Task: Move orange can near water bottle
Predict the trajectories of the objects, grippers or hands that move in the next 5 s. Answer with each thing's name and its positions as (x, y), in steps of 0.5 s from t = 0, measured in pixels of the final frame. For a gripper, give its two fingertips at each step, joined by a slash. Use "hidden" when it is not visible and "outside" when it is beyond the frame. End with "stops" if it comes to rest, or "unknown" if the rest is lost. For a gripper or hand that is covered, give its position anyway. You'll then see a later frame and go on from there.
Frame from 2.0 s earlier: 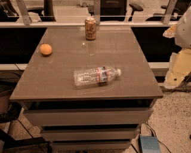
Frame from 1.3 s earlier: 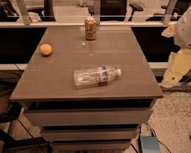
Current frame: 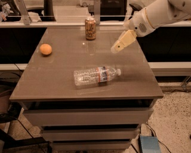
orange soda can: (90, 29) (90, 29) (90, 29) (90, 29) (90, 29) (90, 29) (90, 29) (90, 29) (93, 30) (98, 33) (104, 39)
robot gripper: (113, 51)/(124, 26) (111, 51)/(123, 26) (100, 48)/(115, 26) (90, 45)/(106, 25) (86, 42)/(100, 24) (83, 39)/(94, 24) (78, 36)/(88, 23) (83, 32)/(85, 27) (87, 33)/(89, 28) (91, 35)/(93, 30) (98, 41)/(100, 36)

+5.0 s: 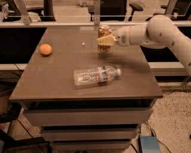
orange soda can: (104, 39) (113, 46) (122, 51) (124, 55) (124, 57) (123, 58) (124, 60) (126, 59) (129, 58) stops
robot gripper: (98, 41)/(100, 36) (106, 50)/(108, 43) (114, 55)/(116, 48) (116, 59)/(118, 51) (116, 61)/(118, 53) (116, 62)/(118, 54) (117, 64)/(119, 56) (119, 63)/(121, 55) (121, 63)/(124, 54) (122, 65)/(124, 53) (124, 71)/(126, 51)

